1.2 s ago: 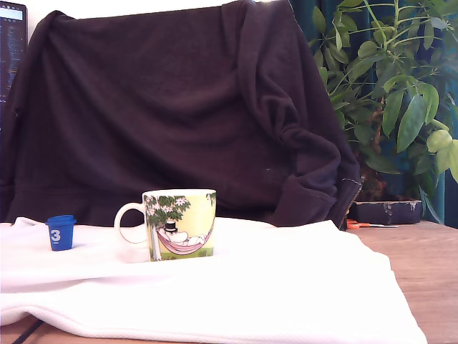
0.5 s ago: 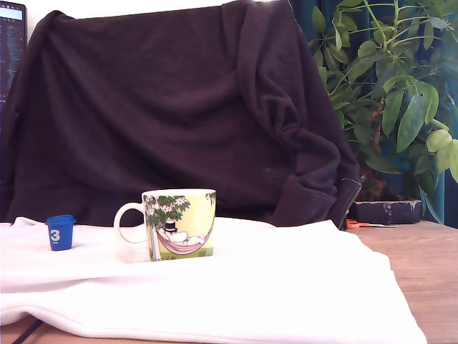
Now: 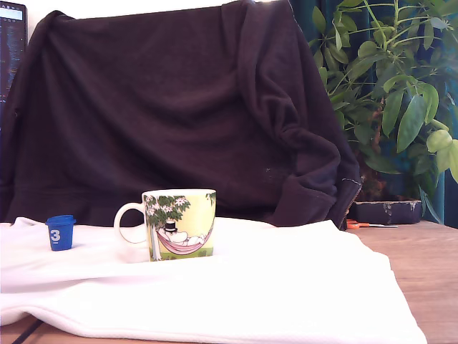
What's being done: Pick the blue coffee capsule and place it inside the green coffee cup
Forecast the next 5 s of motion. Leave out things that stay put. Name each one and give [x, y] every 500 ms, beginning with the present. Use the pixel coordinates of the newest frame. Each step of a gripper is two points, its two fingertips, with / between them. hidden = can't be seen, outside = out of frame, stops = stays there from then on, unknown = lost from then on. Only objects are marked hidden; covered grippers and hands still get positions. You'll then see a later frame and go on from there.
blue coffee capsule: [61, 232] [61, 232] [61, 232] [61, 232] [75, 216] [128, 178] [174, 155] hidden hidden hidden hidden
gripper: outside [21, 171]/[50, 166] [37, 220]/[82, 217] [53, 240]/[88, 239] [77, 223]/[93, 221] [135, 162]/[147, 153] [190, 162]/[202, 151] [186, 170]/[202, 156] [175, 134]/[192, 117] [84, 70]/[88, 69] outside

